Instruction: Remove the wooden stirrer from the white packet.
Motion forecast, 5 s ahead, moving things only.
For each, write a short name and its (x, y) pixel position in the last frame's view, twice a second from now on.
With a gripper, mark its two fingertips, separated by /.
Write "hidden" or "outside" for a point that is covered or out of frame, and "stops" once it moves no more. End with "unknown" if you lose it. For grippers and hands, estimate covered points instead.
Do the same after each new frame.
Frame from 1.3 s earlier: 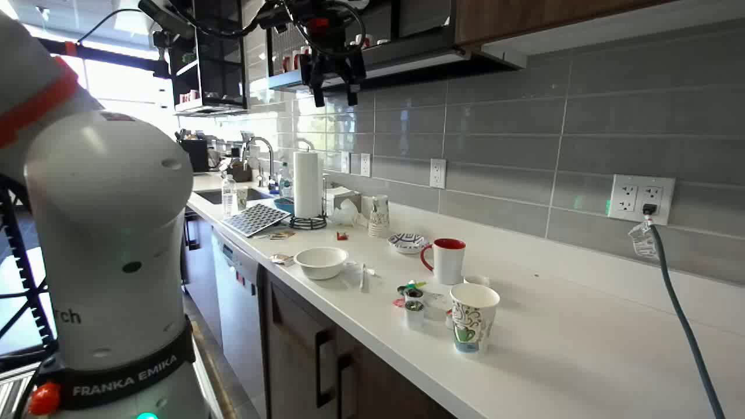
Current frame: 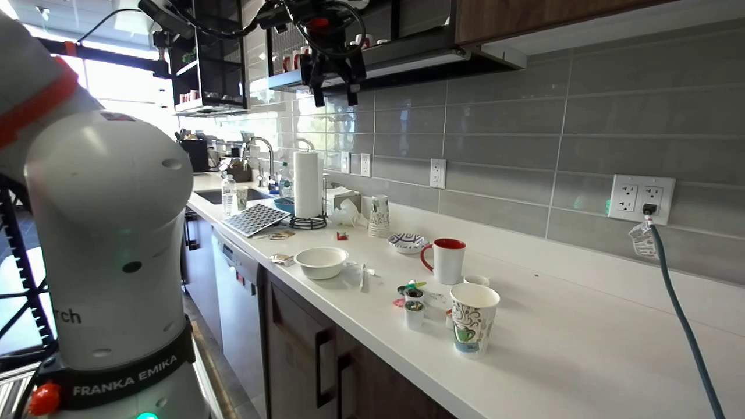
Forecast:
gripper: (354, 106)/(324, 108) (354, 106)/(324, 108) (370, 130)/(335, 131) (362, 181)/(327, 176) (353, 211)/(319, 203) (361, 219)/(326, 212) (376, 231)/(341, 230) (369, 238)/(336, 235) (364, 263)/(331, 257) (364, 277)/(333, 271) (368, 277)/(336, 271)

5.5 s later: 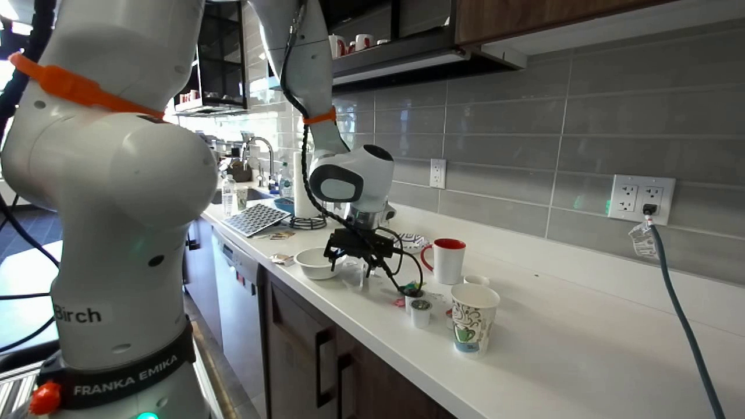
white paper packet: (364, 278) (364, 278) (364, 278) (364, 278) (364, 278) (364, 278) (364, 279) (364, 279) (364, 273) (362, 261) (361, 248)
wooden stirrer: (363, 275) (363, 275) (363, 275) (363, 275) (363, 275) (363, 275) (363, 275) (363, 275) (363, 270) (361, 258) (360, 246)
gripper: (365, 275)/(334, 269) (369, 277)/(337, 272) (374, 278)/(342, 273) (371, 280)/(339, 274) (369, 286)/(343, 281) (368, 288)/(349, 285) (362, 288)/(359, 288) (361, 289)/(361, 289) (363, 281)/(363, 281) (363, 267)/(363, 267) (360, 252)/(360, 252)

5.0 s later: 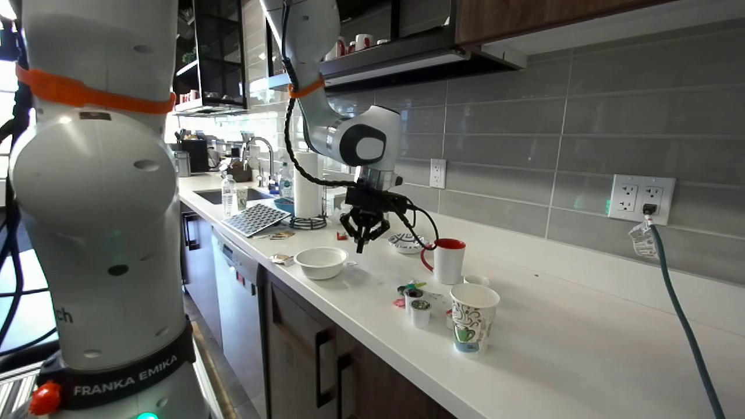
white paper packet: (361, 248) (359, 233) (357, 218) (354, 206) (352, 199) (350, 190) (344, 179) (335, 172) (329, 168) (327, 164) (316, 159)
wooden stirrer: (360, 246) (357, 232) (355, 220) (354, 212) (354, 209) (352, 202) (347, 195) (341, 191) (337, 189) (334, 185) (323, 183)
gripper: (360, 252)/(360, 252) (356, 238)/(356, 238) (355, 218)/(354, 218) (352, 198)/(352, 198) (353, 189)/(352, 189) (353, 178)/(353, 178) (339, 154)/(339, 154) (328, 145)/(328, 145) (322, 141)/(322, 141) (321, 137)/(321, 137) (307, 129)/(307, 129)

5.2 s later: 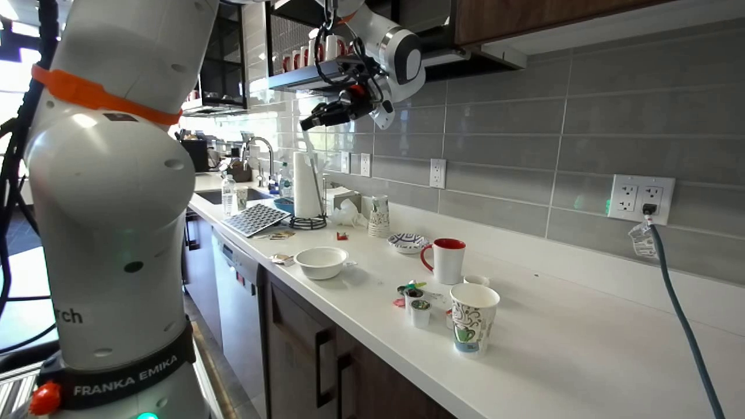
white paper packet: (311, 156) (301, 158) (310, 161) (331, 164) (352, 167) (358, 169) stops
wooden stirrer: (317, 183) (309, 183) (320, 184) (342, 185) (364, 185) (369, 185) (370, 184) (369, 184) (369, 184) (371, 183) (374, 180)
gripper: (303, 128)/(303, 128) (286, 131)/(286, 131) (300, 133)/(300, 133) (321, 133)/(321, 133) (341, 146)/(340, 146) (349, 150)/(349, 150) (352, 154)/(352, 154) (349, 152)/(348, 152) (349, 151)/(348, 151) (354, 153)/(353, 153) (359, 153)/(358, 153)

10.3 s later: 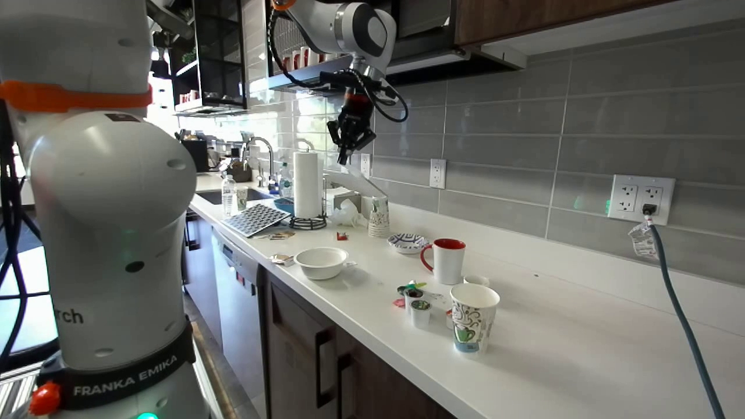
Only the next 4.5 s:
white paper packet: (356, 173) (354, 169) (344, 163) (324, 156) (323, 160) (342, 166) (370, 148) (382, 161) (385, 164) (386, 166)
wooden stirrer: (368, 180) (364, 176) (352, 175) (331, 180) (331, 191) (351, 199) (378, 171) (387, 174) (391, 180) (393, 185)
gripper: (343, 165)/(343, 165) (345, 162)/(345, 162) (332, 154)/(331, 154) (305, 114)/(305, 114) (306, 145)/(306, 145) (337, 134)/(337, 134) (365, 122)/(364, 122) (375, 142)/(375, 142) stops

